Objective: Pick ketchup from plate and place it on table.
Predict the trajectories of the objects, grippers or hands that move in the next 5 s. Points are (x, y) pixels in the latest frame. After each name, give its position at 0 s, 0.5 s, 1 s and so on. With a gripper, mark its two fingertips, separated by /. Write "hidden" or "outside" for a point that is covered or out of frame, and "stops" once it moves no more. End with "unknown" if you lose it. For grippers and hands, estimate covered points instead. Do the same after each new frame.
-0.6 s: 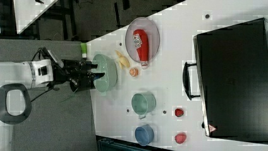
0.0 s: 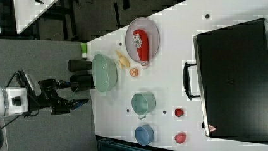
red ketchup bottle: (142, 47) (142, 47) (142, 47) (142, 47) (142, 47) (141, 47) (141, 47) (140, 47) (138, 49) (132, 56) (127, 63)
black robot gripper: (77, 84)/(89, 100) (94, 76)/(104, 87) (111, 69)/(119, 75) (128, 62)/(134, 63) (136, 55)/(142, 56) (140, 50)/(147, 51) (140, 49)/(146, 50) (139, 48)/(145, 48) (137, 50)/(142, 50) (131, 58)/(137, 58) (125, 66)/(132, 67)

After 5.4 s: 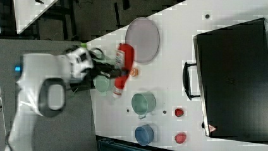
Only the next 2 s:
red ketchup bottle: (123, 68) (137, 81) (151, 88) (162, 92) (162, 94)
black robot gripper: (121, 72)/(128, 73) (136, 83)/(142, 85) (146, 88)/(153, 92) (148, 89)/(159, 96) (144, 88)/(155, 98)

